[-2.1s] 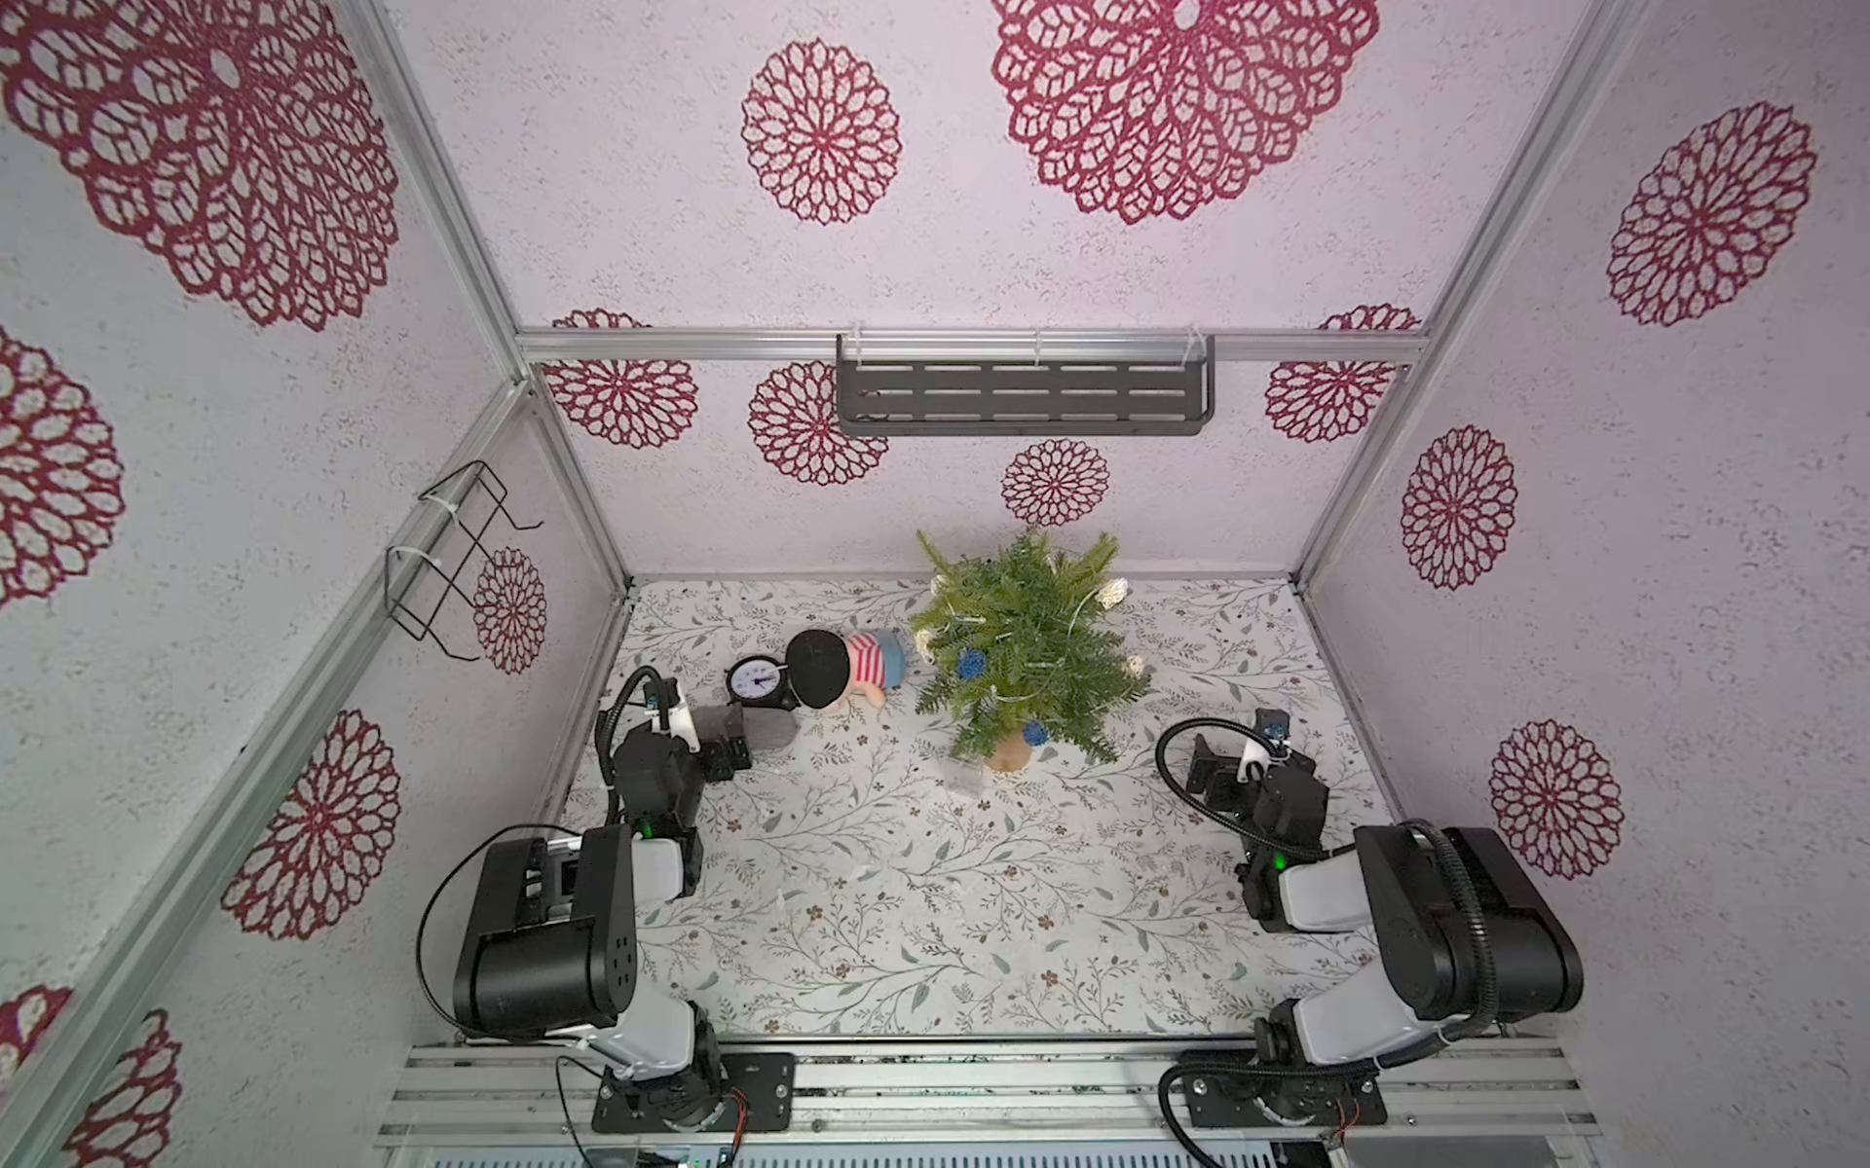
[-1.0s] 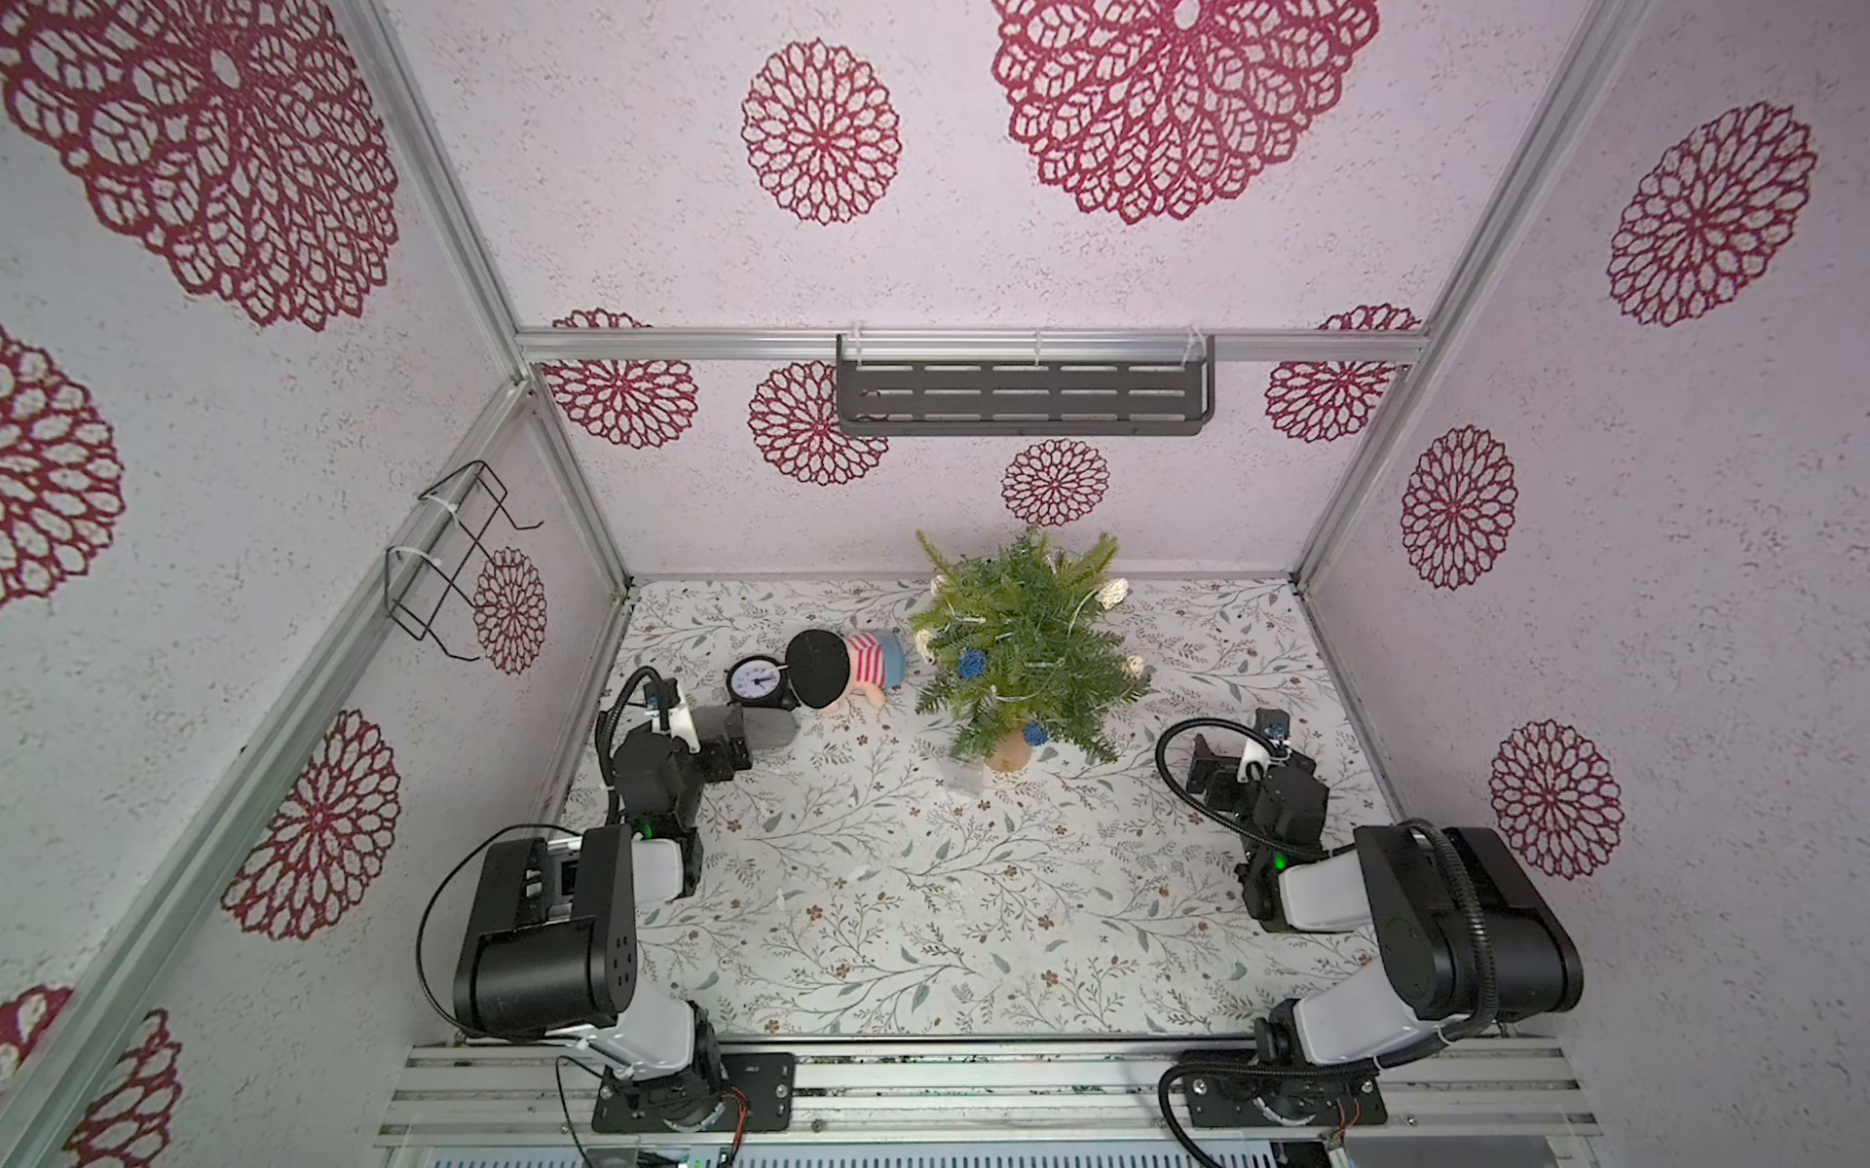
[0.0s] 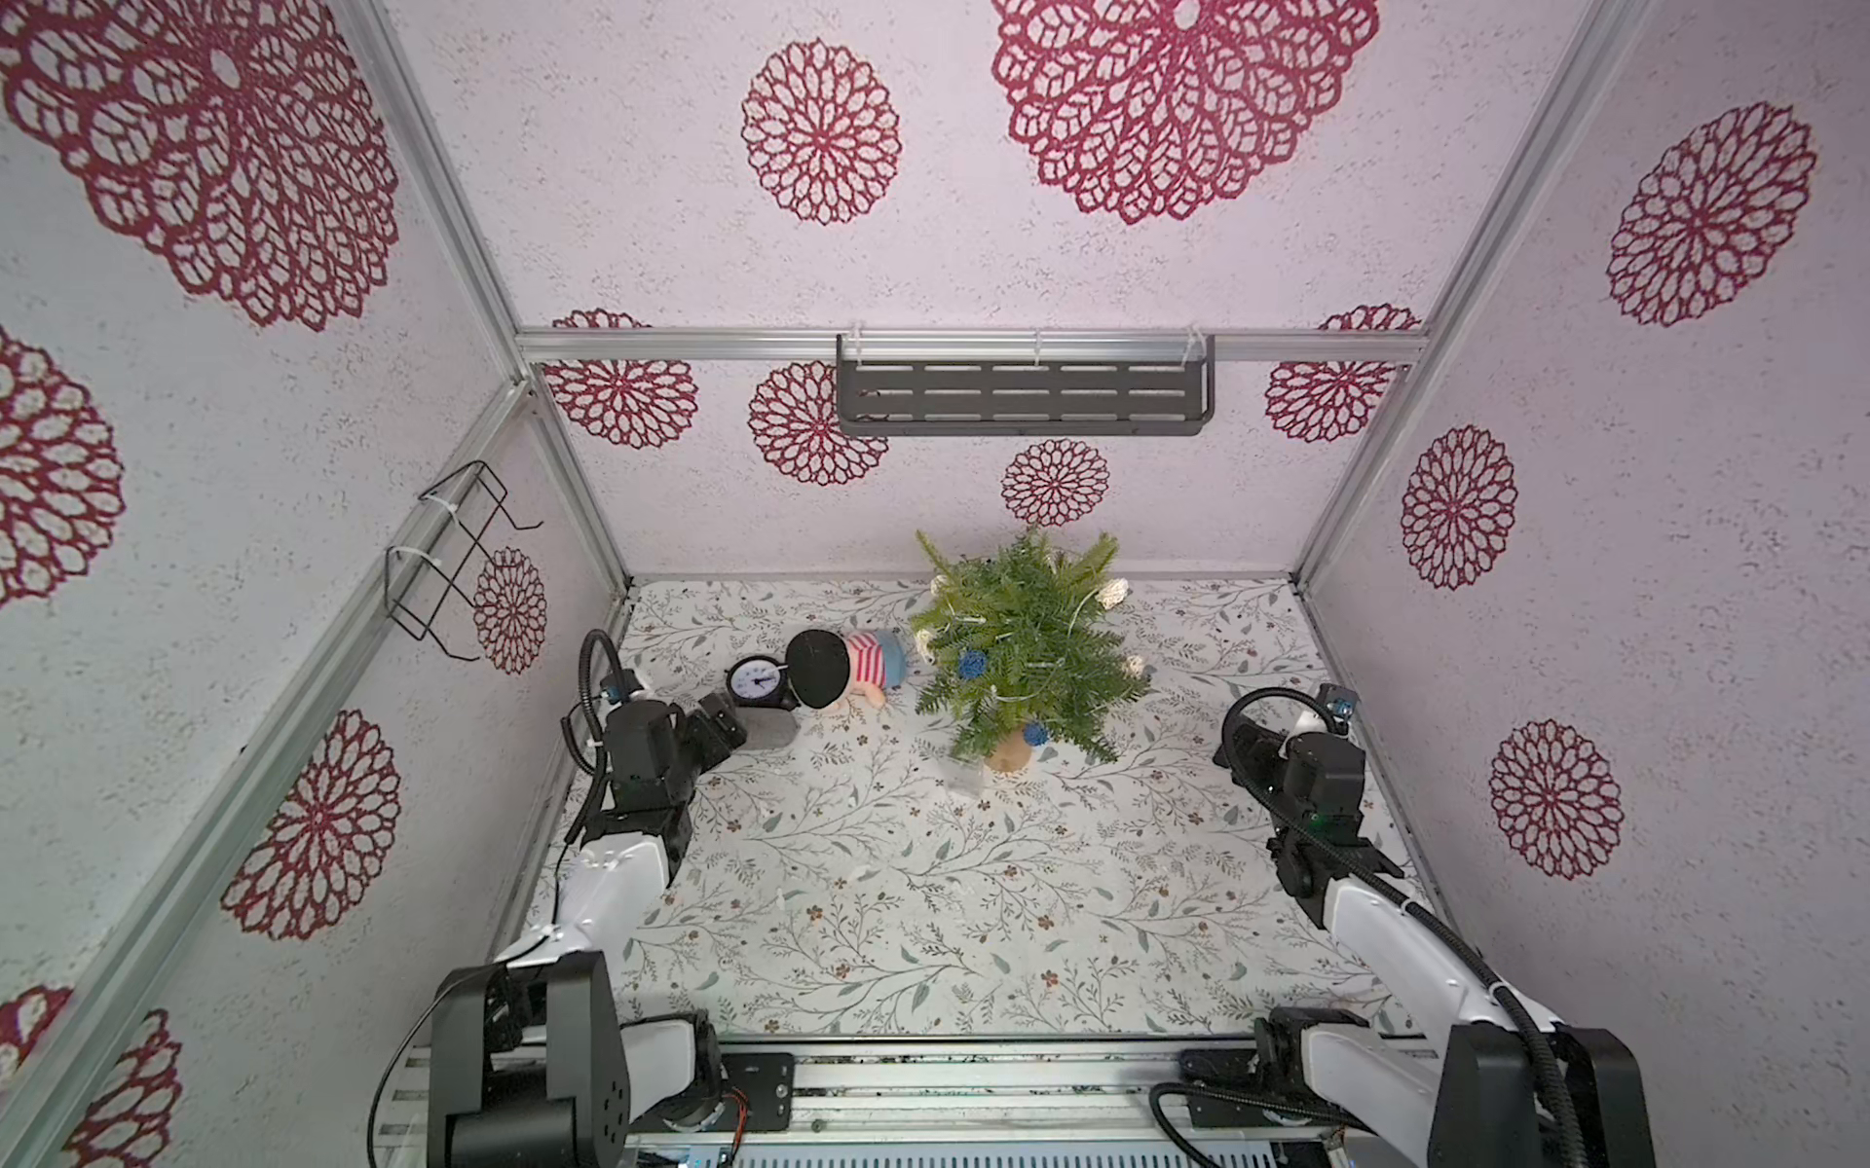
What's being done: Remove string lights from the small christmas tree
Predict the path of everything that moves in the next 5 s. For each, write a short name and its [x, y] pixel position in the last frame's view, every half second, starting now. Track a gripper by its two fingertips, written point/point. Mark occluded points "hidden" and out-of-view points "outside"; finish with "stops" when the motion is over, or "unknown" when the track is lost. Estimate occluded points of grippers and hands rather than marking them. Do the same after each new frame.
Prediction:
robot's left gripper: [674, 735]/[728, 699] [789, 651]/[837, 635] [918, 621]/[956, 613] [926, 636]/[961, 622] [939, 622]/[971, 607] [945, 643]/[976, 629] [958, 636]/[976, 628] [963, 629]/[970, 626] [969, 609]/[973, 607] [957, 599]/[962, 597] [933, 582]/[939, 581]
robot's right gripper: [1237, 716]/[1309, 745] [1210, 697]/[1276, 714] [1193, 700]/[1255, 714] [1155, 706]/[1211, 707] [1135, 725]/[1181, 715] stops

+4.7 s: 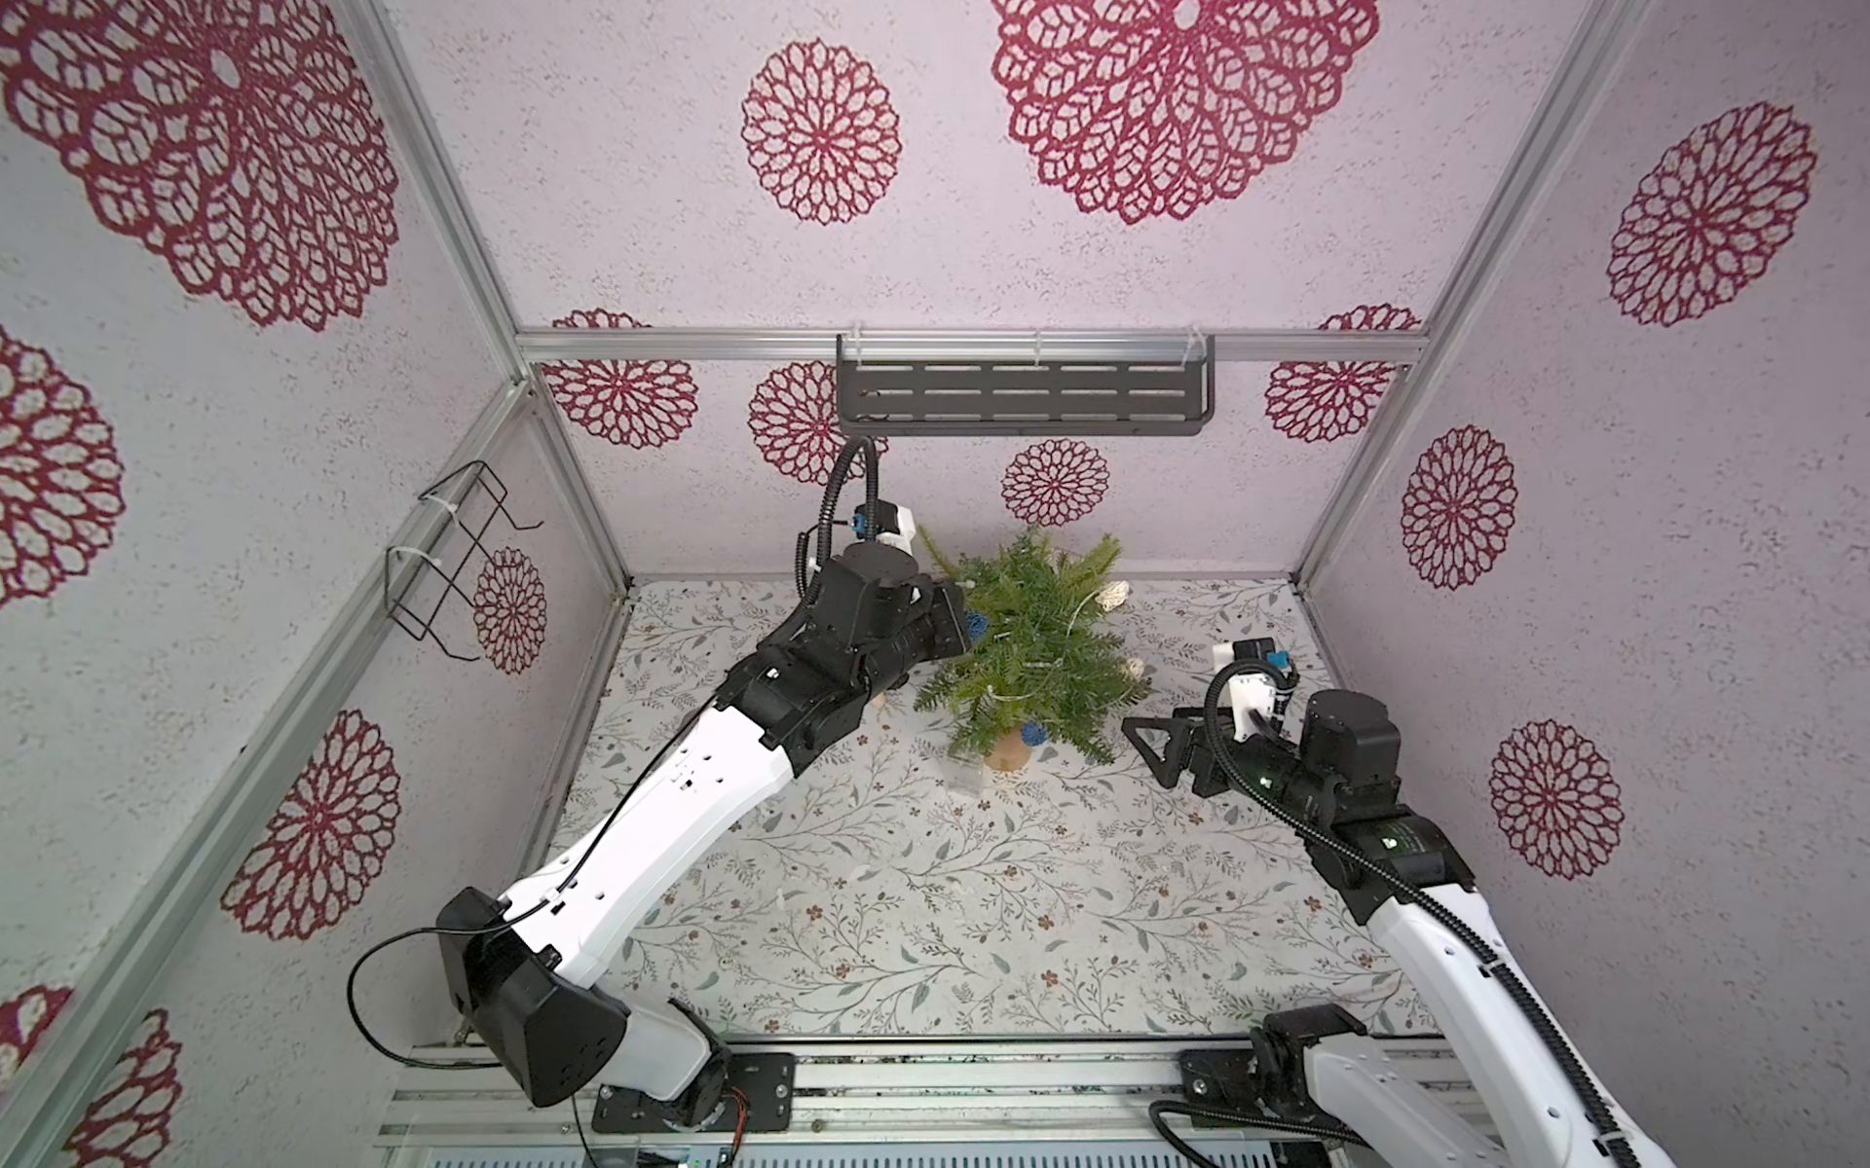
string lights with blue and white balls: [1023, 660] [1021, 656] [1019, 652] [1017, 643] [1018, 629] [1022, 620] [1027, 614] stops
robot's left gripper: [953, 594]/[958, 593] [930, 579]/[936, 578] [914, 551]/[918, 551] [903, 515]/[906, 515] [924, 472]/[926, 471] [958, 433]/[960, 433] [989, 414]/[991, 413] [1021, 407]/[1024, 406] [1055, 414]/[1057, 414] stops
robot's right gripper: [1124, 724]/[1172, 715] [1125, 723]/[1174, 714] [1126, 716]/[1175, 707] [1134, 692]/[1188, 687] [1139, 667]/[1197, 667] [1132, 614]/[1192, 618] [1139, 534]/[1201, 533] [1108, 514]/[1155, 509] [1084, 495]/[1117, 479] [1057, 495]/[1080, 476] [1043, 490]/[1062, 472]

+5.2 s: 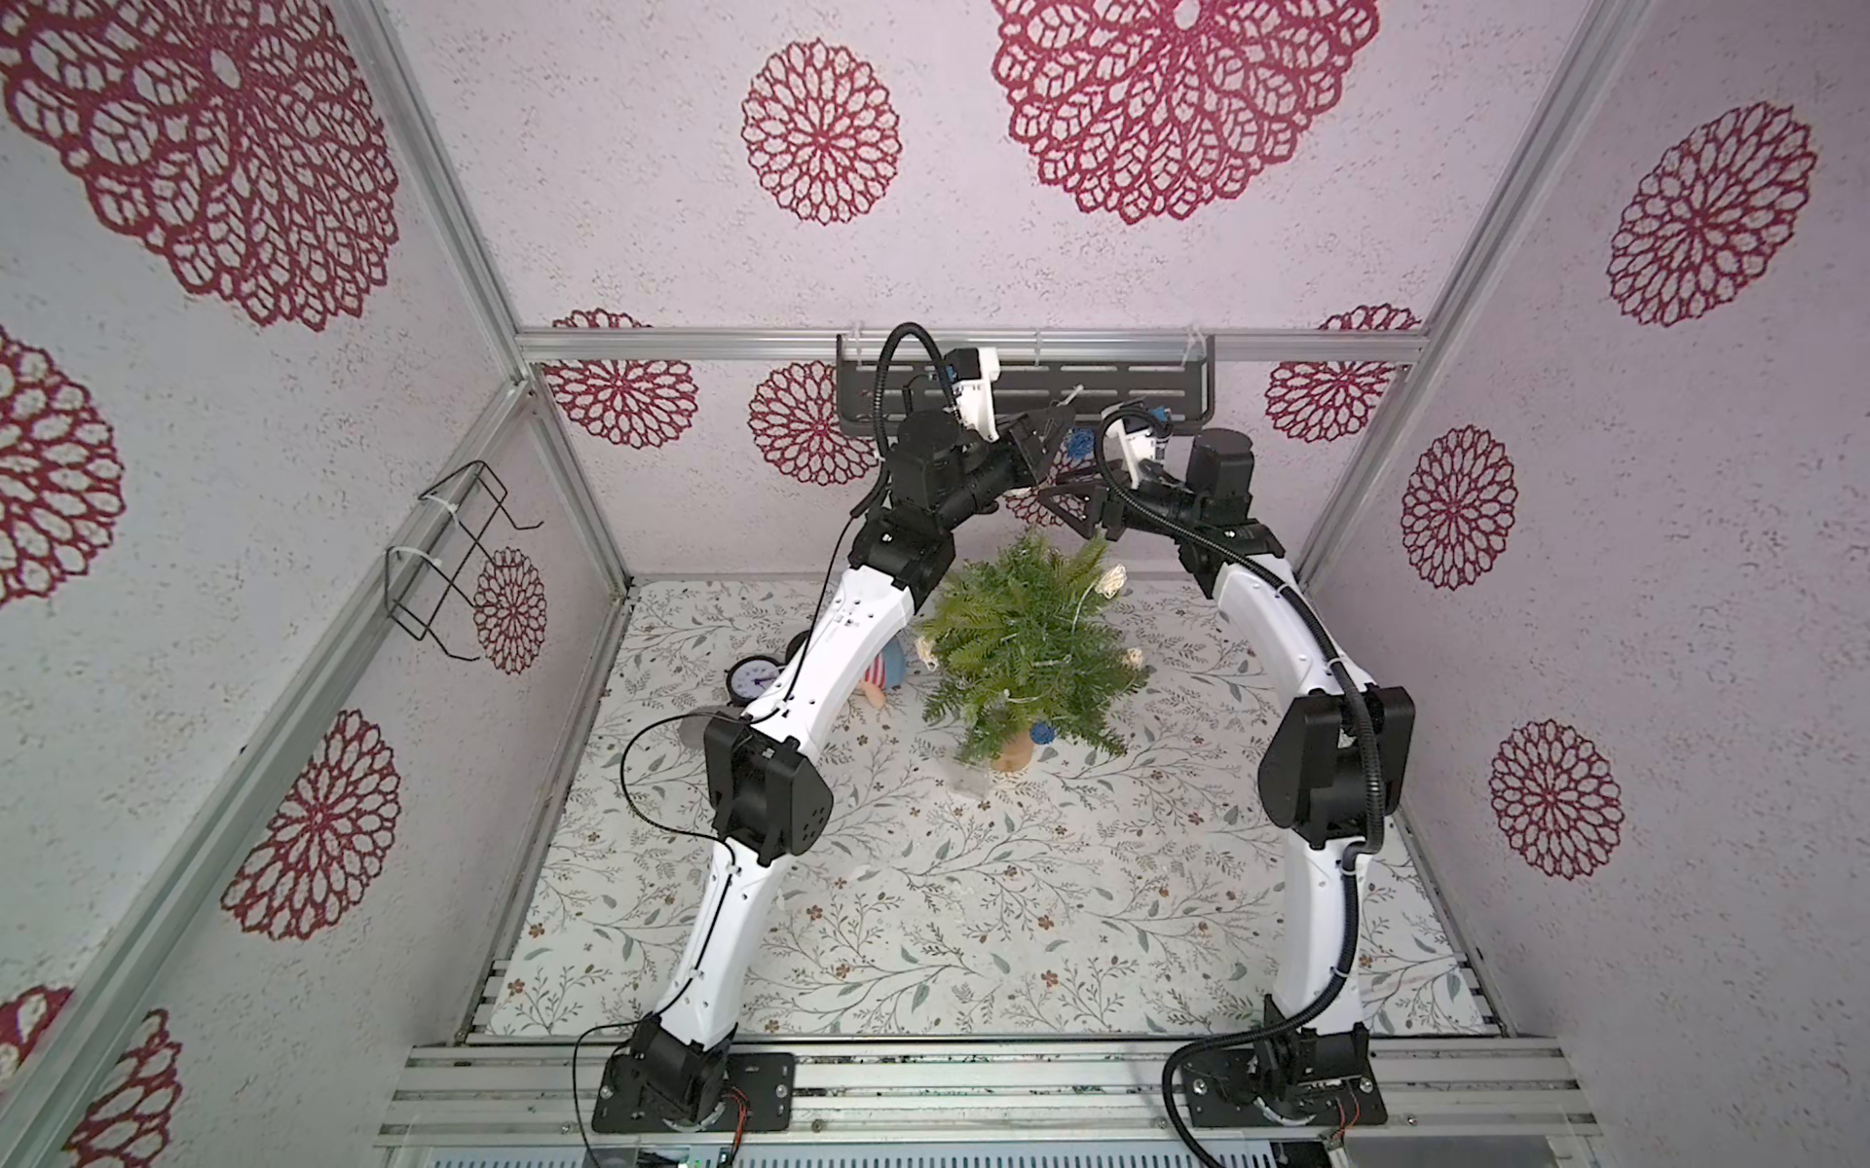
robot's left gripper: [1070, 411]/[1072, 411] [1072, 412]/[1073, 412] [1073, 413]/[1075, 412] [1057, 445]/[1067, 442] [1019, 431]/[1063, 418] [965, 439]/[1028, 427] [883, 521]/[951, 511] [852, 618]/[917, 612] [851, 642]/[914, 636] stops
robot's right gripper: [1043, 491]/[1061, 476] [1049, 484]/[1060, 472] [1040, 497]/[1045, 492] [1049, 494]/[1049, 493] [1069, 469]/[1070, 468] [1081, 473]/[1082, 472] [1099, 456]/[1100, 455] [1118, 450]/[1119, 450] [1140, 430]/[1142, 430] [1159, 439]/[1161, 440] [1185, 445]/[1187, 446]

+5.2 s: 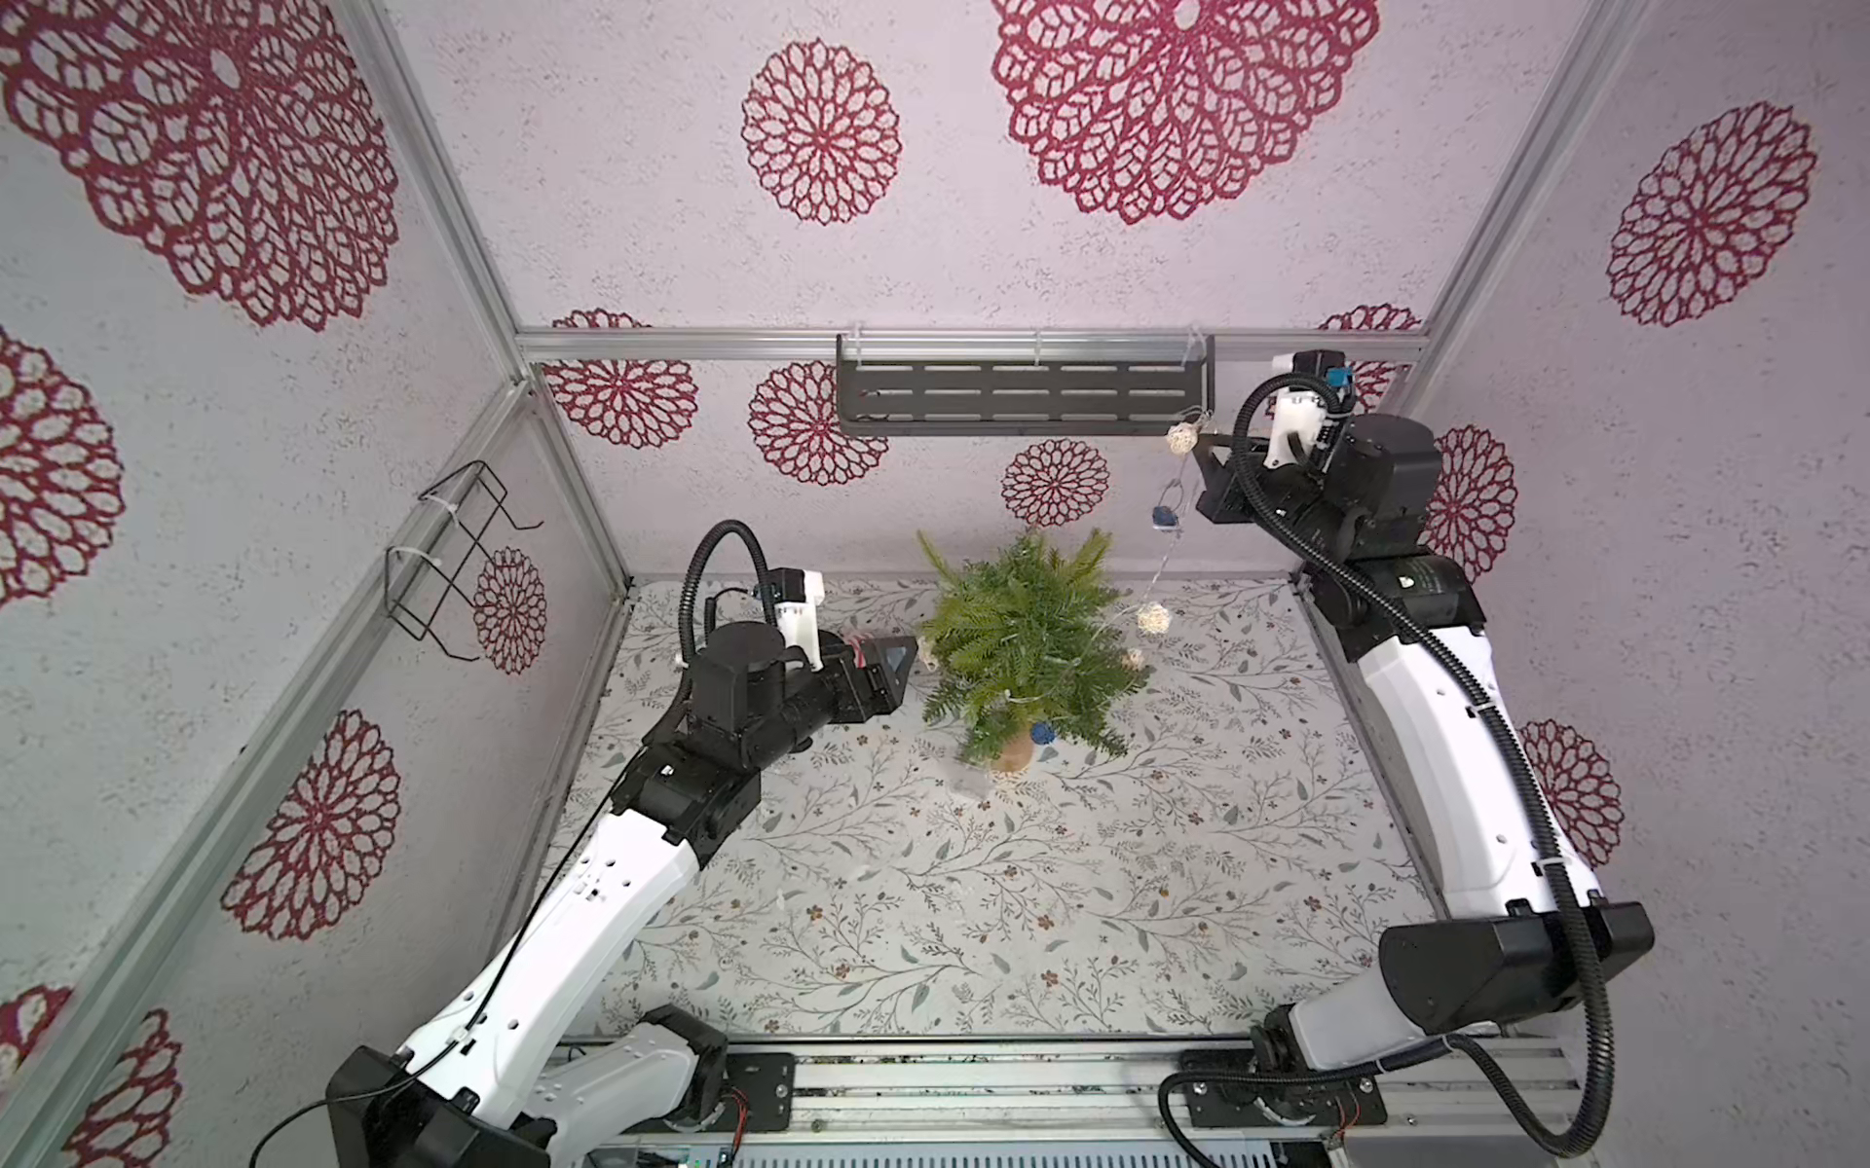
string lights with blue and white balls: [1078, 619] [1082, 628] [1086, 638] [1092, 654] [1093, 683] [1082, 724] [1071, 740] [1063, 748] stops
robot's left gripper: [854, 652]/[915, 645] [854, 661]/[912, 653] [849, 698]/[900, 686] [877, 713]/[922, 706] [912, 744]/[956, 743] [926, 752]/[971, 752] [945, 759]/[990, 761] [952, 753]/[999, 757] [945, 751]/[996, 756] stops
robot's right gripper: [1198, 440]/[1200, 440] [1207, 449]/[1210, 449] [1230, 474]/[1232, 474] [1244, 515]/[1246, 515] [1270, 586]/[1273, 587] [1238, 714]/[1241, 714] [1225, 759]/[1227, 760] [1209, 816]/[1212, 818] [1175, 816]/[1210, 836] [1132, 796]/[1163, 804] [1070, 786]/[1094, 777]

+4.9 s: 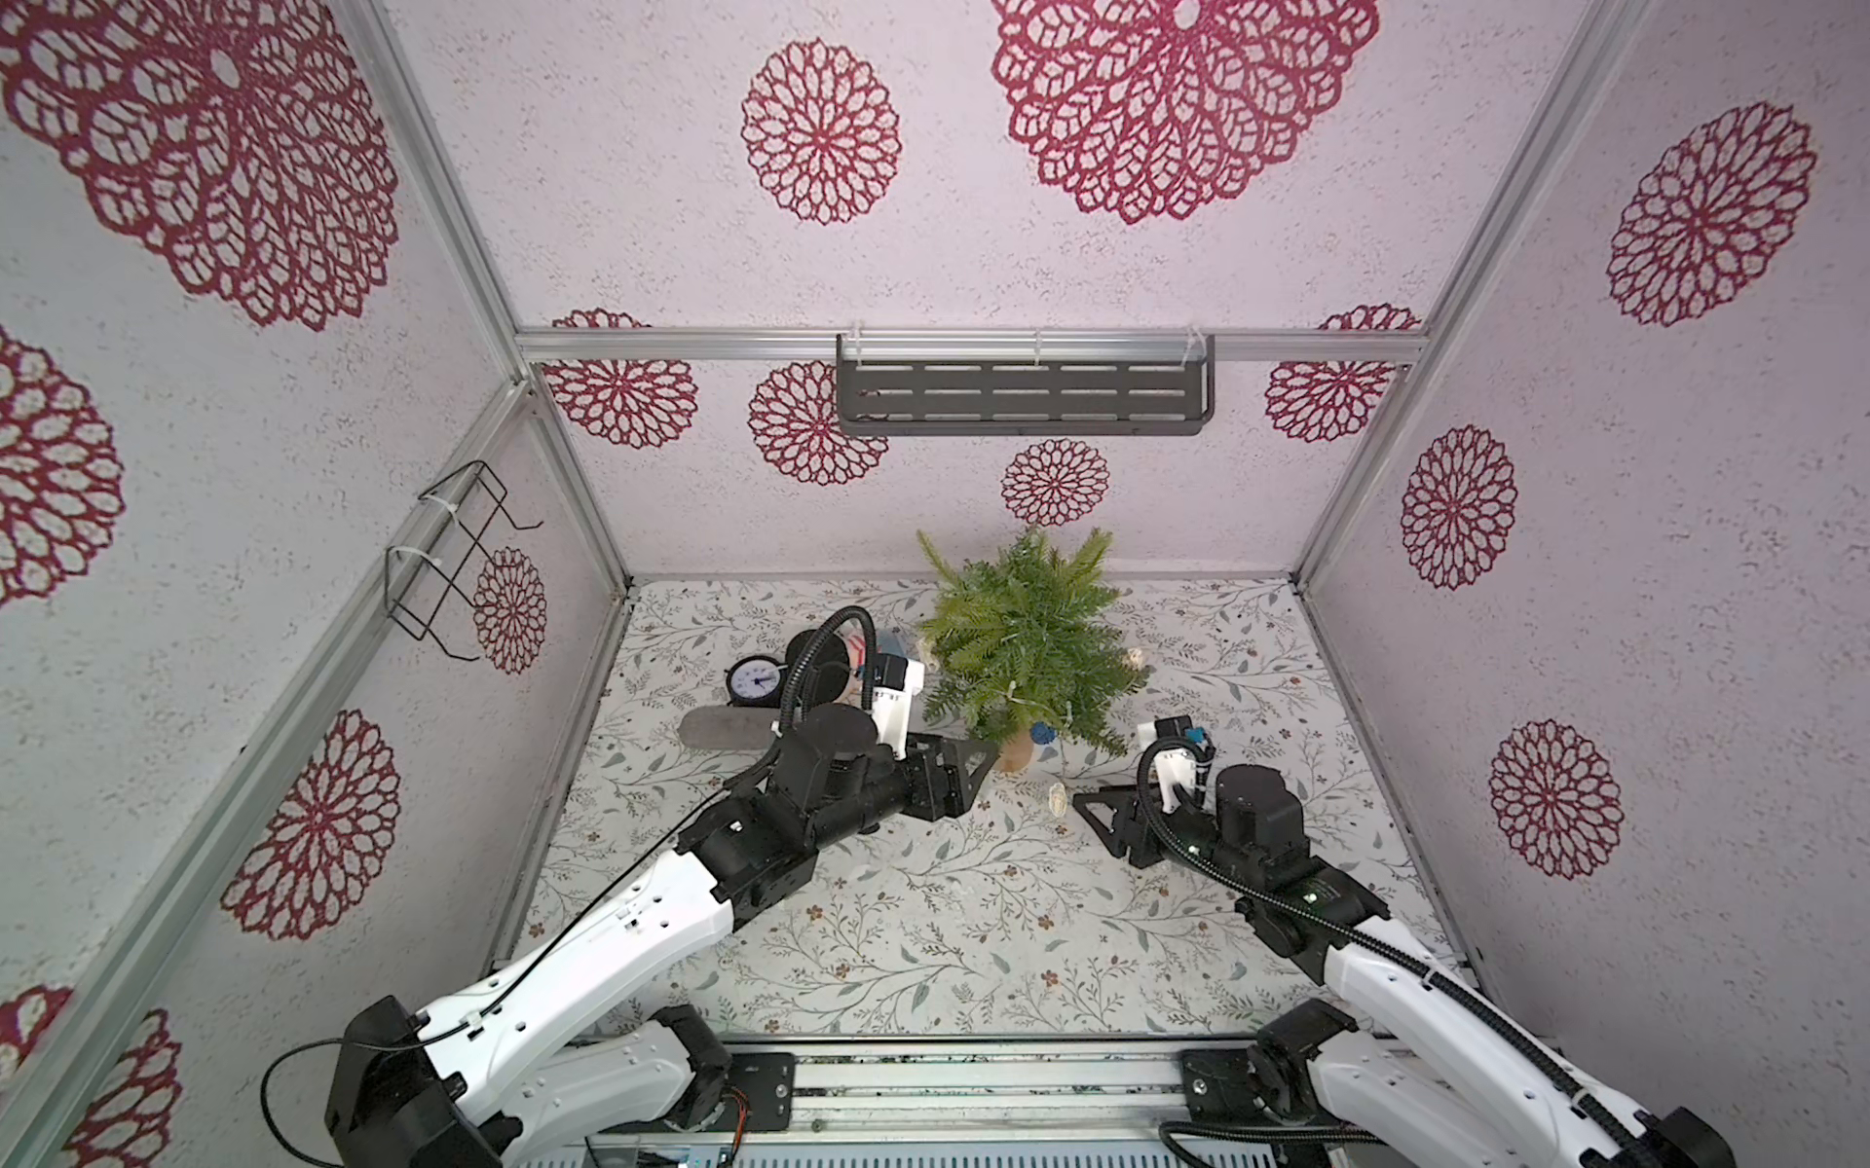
string lights with blue and white balls: [1049, 753] [1049, 753] [1049, 753] [1046, 753] [1046, 753] [1041, 751] [1028, 752] [1019, 761] [1010, 767] stops
robot's left gripper: [943, 743]/[996, 752] [945, 736]/[999, 744] [947, 735]/[1000, 743] [944, 733]/[999, 740] [944, 733]/[999, 740] [939, 726]/[992, 732] [942, 724]/[991, 718] [919, 720]/[968, 709] stops
robot's right gripper: [1076, 800]/[1101, 793] [1056, 768]/[1073, 759] [1049, 750]/[1061, 743] [1045, 750]/[1051, 746] [1055, 748]/[1056, 747] [1061, 728]/[1063, 727] [1045, 737]/[1047, 736] [1020, 767]/[1021, 765] [983, 778]/[984, 776] [971, 796]/[972, 793] [970, 797]/[971, 795]

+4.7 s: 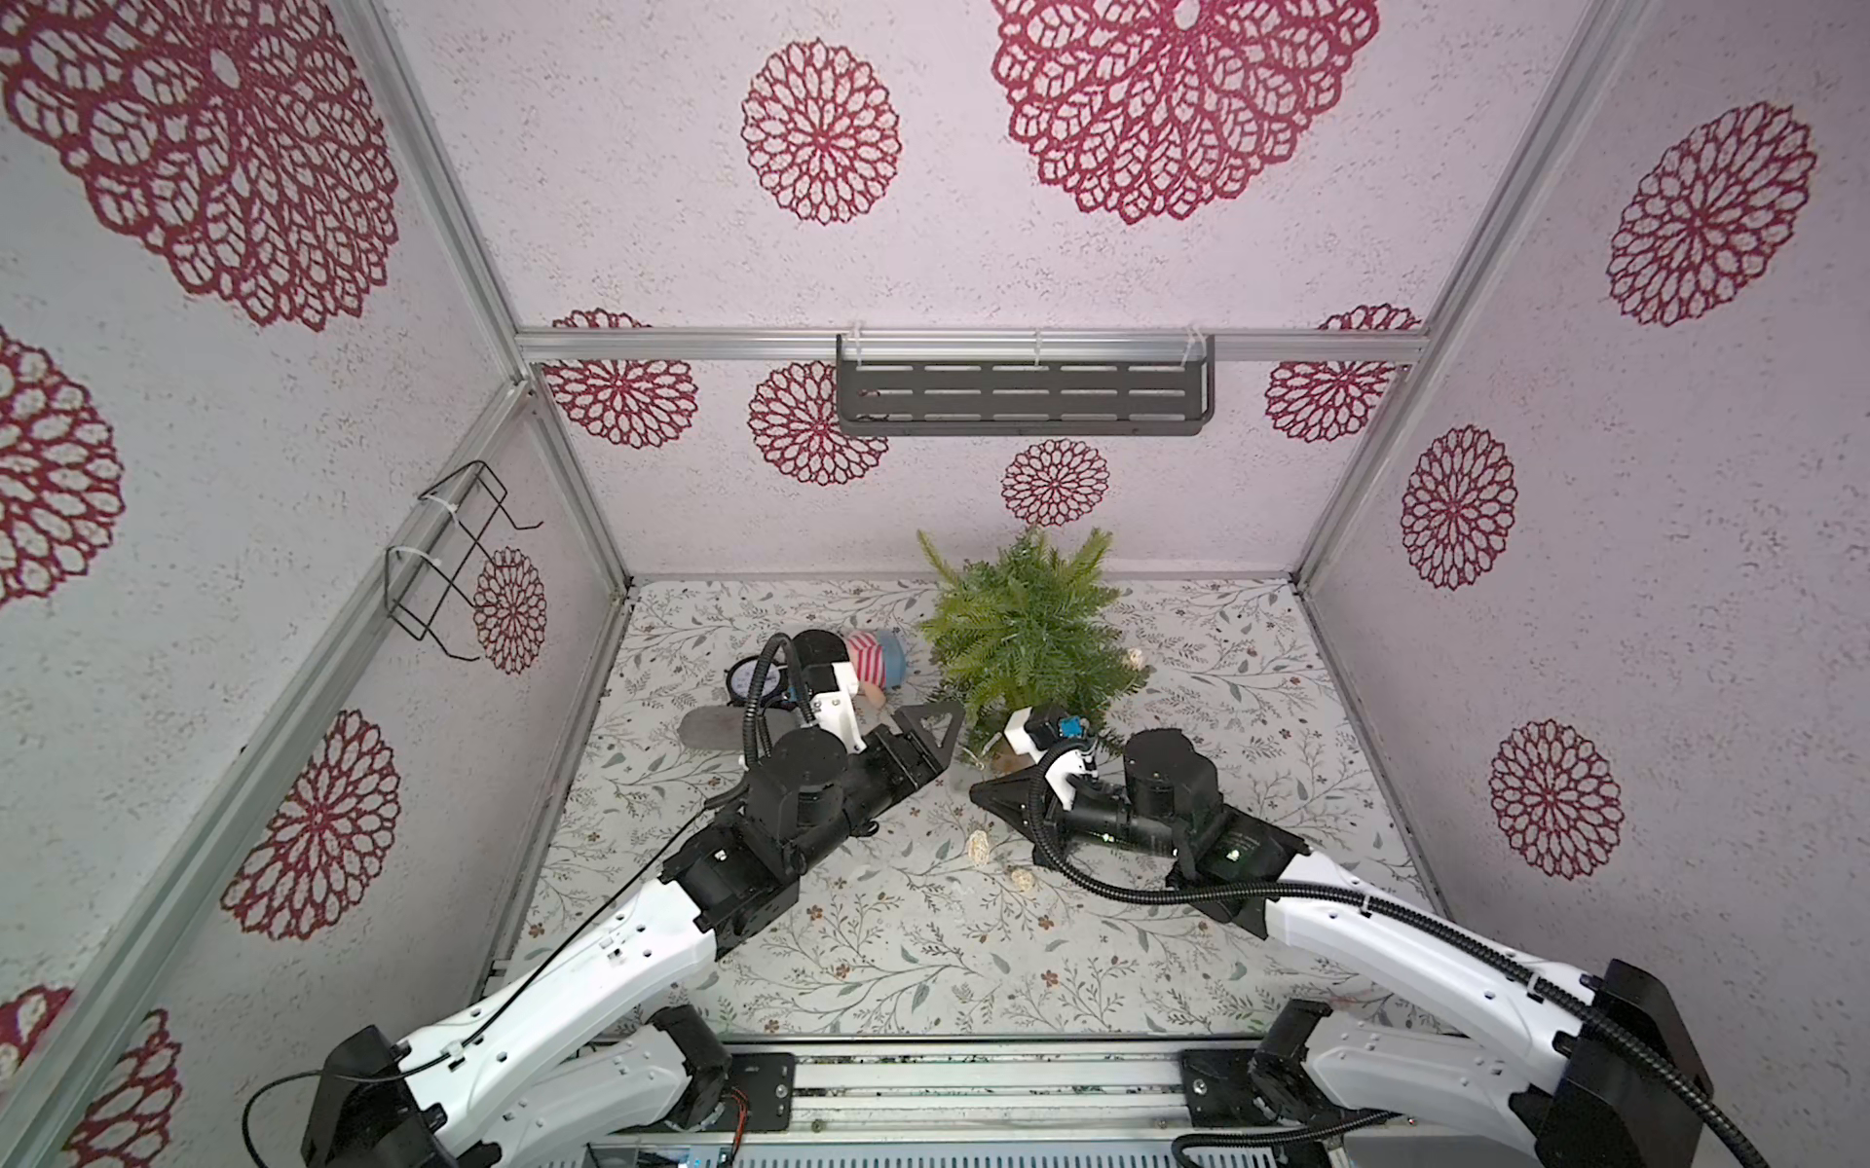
string lights with blue and white balls: [1002, 771] [1002, 771] [1002, 771] [996, 769] [989, 767] [983, 762] [967, 754] [939, 741] [919, 727] [915, 710] [912, 682]
robot's left gripper: [927, 736]/[961, 709] [943, 728]/[961, 712] [940, 727]/[947, 722] [930, 720]/[932, 718] [902, 703]/[904, 702] [879, 689]/[881, 688] [836, 668]/[839, 667] [811, 623]/[814, 622] [791, 601]/[793, 600] [781, 582]/[784, 580] [786, 518]/[788, 517]
robot's right gripper: [970, 797]/[971, 794] [970, 796]/[971, 794] [967, 799]/[968, 797] [962, 804]/[967, 796] [951, 821]/[983, 769] [1001, 789]/[1053, 739] [1020, 778]/[1080, 736] [1028, 756]/[1093, 716] [1019, 736]/[1085, 695] [1003, 735]/[1068, 692] [998, 729]/[1063, 686]

